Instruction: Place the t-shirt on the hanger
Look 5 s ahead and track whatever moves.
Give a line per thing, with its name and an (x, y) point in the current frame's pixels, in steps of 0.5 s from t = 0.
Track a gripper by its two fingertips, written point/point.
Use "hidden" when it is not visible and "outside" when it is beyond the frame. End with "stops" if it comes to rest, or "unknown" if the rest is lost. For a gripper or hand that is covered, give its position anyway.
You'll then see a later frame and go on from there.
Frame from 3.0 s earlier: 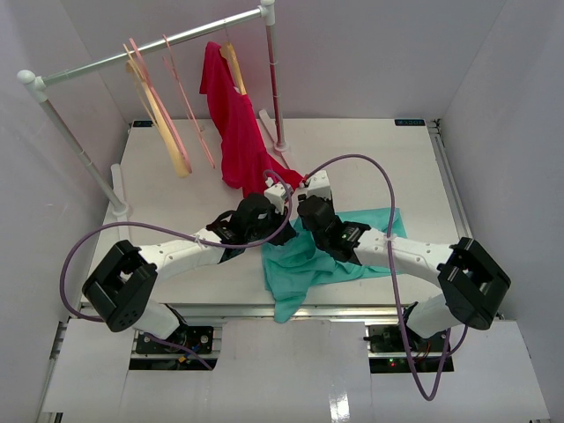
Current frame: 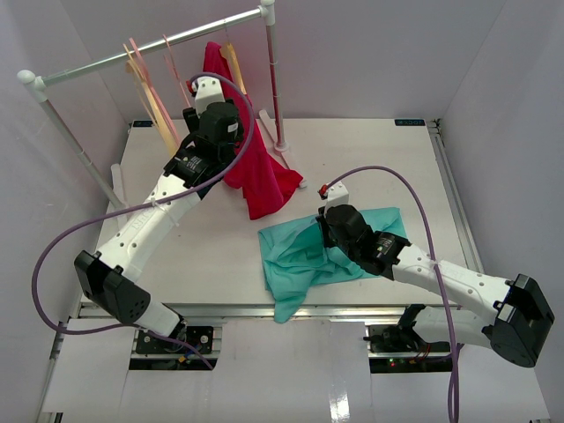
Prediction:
thin pink hanger: (188, 108) (188, 108) (187, 108) (186, 104) (188, 96) (190, 105) (192, 139) (223, 135) (265, 185) (274, 207) (274, 219)
robot's left gripper: (205, 127)/(227, 121) (200, 125)/(222, 120) (191, 132)/(214, 126) (197, 132)/(208, 129) (203, 126)/(203, 126) (194, 115)/(194, 115) (197, 170)/(197, 170) (195, 168)/(195, 168) (246, 215)/(246, 215) (239, 246)/(239, 246) (248, 246)/(248, 246)
robot's right gripper: (321, 225)/(322, 225) (321, 226)/(322, 225) (320, 227)/(320, 227) (319, 228)/(319, 228) (319, 227)/(319, 226) (319, 227)/(320, 226) (323, 227)/(324, 226) (327, 225)/(327, 225) (360, 205)/(361, 205) (362, 200)/(363, 200) (359, 197)/(359, 197)

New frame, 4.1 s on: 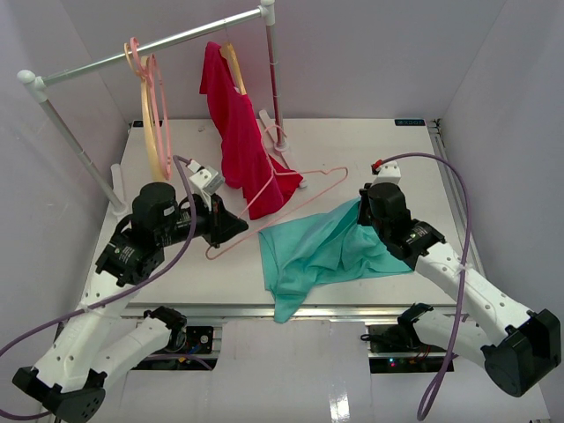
teal t-shirt: (328, 251) (329, 250) (330, 249) (330, 249) (330, 249) (331, 249) (330, 250) (332, 255) (337, 261) (343, 266) (350, 270)
thin pink hanger: (274, 198) (274, 210) (275, 219) (278, 219) (284, 214) (293, 219) (306, 215) (316, 227) (319, 237) (322, 245) (325, 249)
robot's left gripper: (247, 225)/(247, 225) (240, 248)/(240, 248) (249, 245)/(249, 245) (250, 245)/(250, 245) (254, 240)/(254, 240) (266, 242)/(266, 242) (279, 234)/(279, 234) (297, 247)/(297, 247) (288, 255)/(288, 255) (289, 263)/(289, 263) (292, 248)/(294, 257)
robot's right gripper: (361, 204)/(362, 204) (361, 199)/(362, 199) (358, 197)/(359, 197) (358, 196)/(359, 197) (358, 195)/(359, 195) (351, 193)/(352, 193) (329, 203)/(330, 202) (314, 206)/(316, 204) (324, 214)/(340, 199) (309, 237)/(316, 218) (311, 235)/(312, 232)

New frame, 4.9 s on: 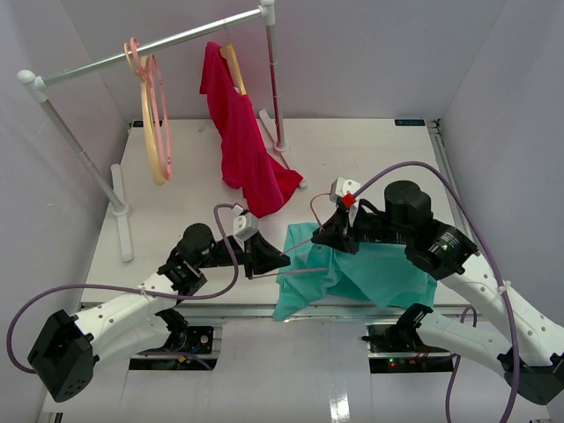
teal t-shirt: (351, 271) (348, 270) (353, 270) (354, 270) (353, 269) (342, 262) (346, 260) (346, 261) (342, 269) (339, 274) (335, 272)
thin pink hanger: (323, 253) (339, 229) (350, 226) (348, 228) (350, 229) (353, 234) (353, 240) (341, 238) (334, 253) (330, 263) (332, 260)
robot's left gripper: (291, 260)/(291, 261) (278, 202)/(288, 218) (293, 251)/(301, 259) (328, 242)/(341, 248) (323, 239)/(323, 239) (277, 203)/(277, 203) (271, 196)/(271, 196) (299, 212)/(299, 212) (320, 221)/(322, 224) (280, 219)/(292, 230) (273, 228)/(281, 242)
robot's right gripper: (310, 237)/(311, 235) (332, 210)/(333, 208) (342, 207)/(344, 205) (340, 207)/(342, 206) (345, 209)/(347, 207) (356, 217)/(357, 215) (355, 225)/(357, 223) (334, 220)/(336, 218) (321, 223)/(322, 221) (320, 250)/(321, 247) (321, 244)/(322, 242)

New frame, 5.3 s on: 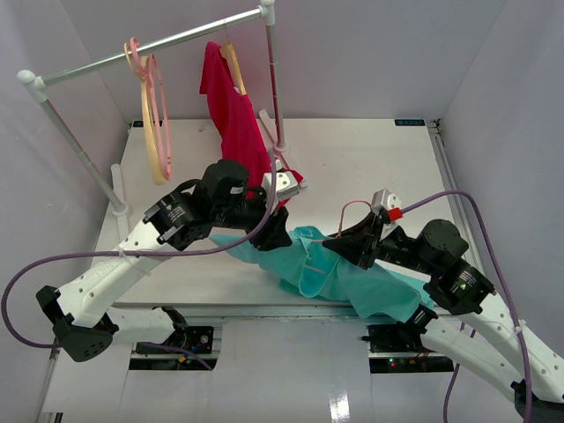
thin pink hanger: (333, 257) (330, 250) (330, 244) (327, 243) (327, 243) (324, 243) (319, 241) (320, 234) (332, 249) (333, 253) (331, 256)
robot's left gripper: (286, 230)/(292, 242) (293, 221)/(303, 231) (298, 218)/(307, 223) (298, 214)/(308, 219) (300, 222)/(306, 224) (296, 215)/(296, 215) (307, 224)/(310, 225) (308, 219)/(318, 227) (272, 219)/(281, 229) (274, 242)/(279, 253) (285, 258)/(288, 269)
robot's right gripper: (322, 241)/(323, 238) (321, 232)/(322, 229) (322, 225)/(324, 223) (322, 225)/(324, 223) (322, 226)/(324, 224) (321, 226)/(323, 224) (315, 222)/(316, 220) (315, 215)/(316, 214) (325, 231)/(326, 229) (322, 240)/(322, 237) (318, 240)/(319, 237)

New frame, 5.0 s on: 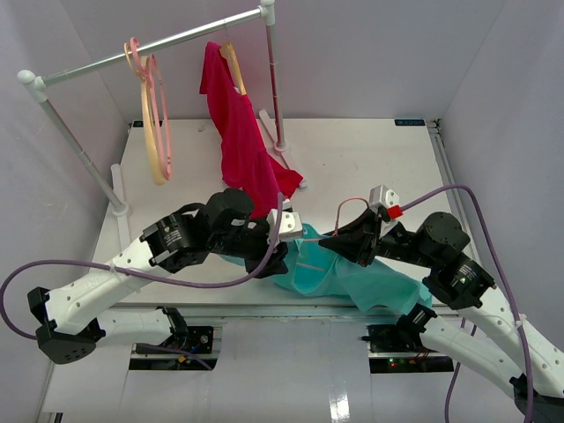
teal t-shirt: (333, 270) (335, 270) (334, 277) (332, 283) (330, 284) (329, 277) (323, 274) (318, 272) (317, 275) (319, 281) (319, 281)
thin pink hanger: (331, 256) (334, 257) (335, 265) (336, 273) (334, 273) (333, 264) (320, 251) (311, 240) (311, 243) (315, 254) (319, 253)
robot's left gripper: (285, 258)/(288, 269) (277, 254)/(277, 254) (272, 249)/(276, 271) (285, 268)/(284, 288) (286, 264)/(286, 278) (284, 261)/(284, 261) (268, 255)/(268, 255) (264, 253)/(264, 253) (265, 256)/(265, 256) (267, 267)/(267, 267) (270, 264)/(270, 264)
robot's right gripper: (318, 240)/(319, 237) (321, 240)/(322, 237) (322, 250)/(323, 247) (323, 265)/(323, 262) (321, 262)/(321, 259) (320, 243)/(321, 239) (337, 225)/(340, 222) (336, 215)/(348, 204) (323, 216)/(334, 202) (300, 226)/(304, 202) (320, 235)/(331, 197)

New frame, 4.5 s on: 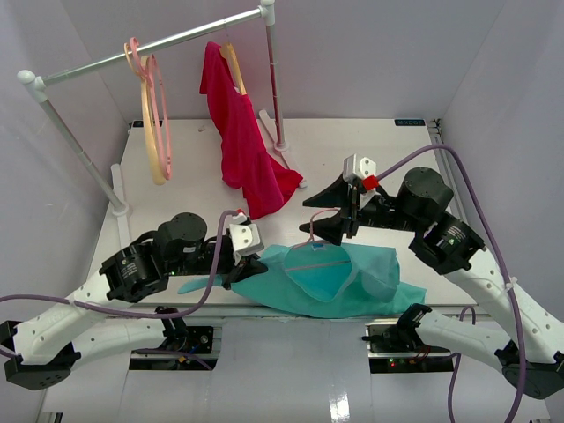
teal t-shirt: (319, 281) (319, 281) (319, 282) (329, 268) (337, 249) (336, 248) (338, 254) (337, 259) (335, 265) (330, 270) (324, 275)
thin pink hanger: (316, 255) (319, 253) (321, 254) (328, 236) (334, 208) (336, 206) (341, 218) (338, 225) (332, 230) (325, 238) (317, 247)
robot's left gripper: (268, 267)/(268, 267) (270, 264)/(270, 264) (272, 266)/(272, 266) (278, 248)/(282, 259) (233, 211)/(245, 229) (206, 200)/(224, 211) (205, 208)/(222, 224) (223, 220)/(223, 220) (211, 212)/(223, 219) (239, 215)/(249, 232) (303, 231)/(305, 244)
robot's right gripper: (299, 226)/(302, 203) (322, 237)/(332, 199) (310, 242)/(313, 206) (306, 222)/(307, 221) (319, 176)/(319, 174) (321, 176)/(321, 175) (327, 189)/(328, 188) (325, 196)/(325, 194) (309, 204)/(310, 203) (306, 203)/(307, 202) (296, 215)/(296, 214)

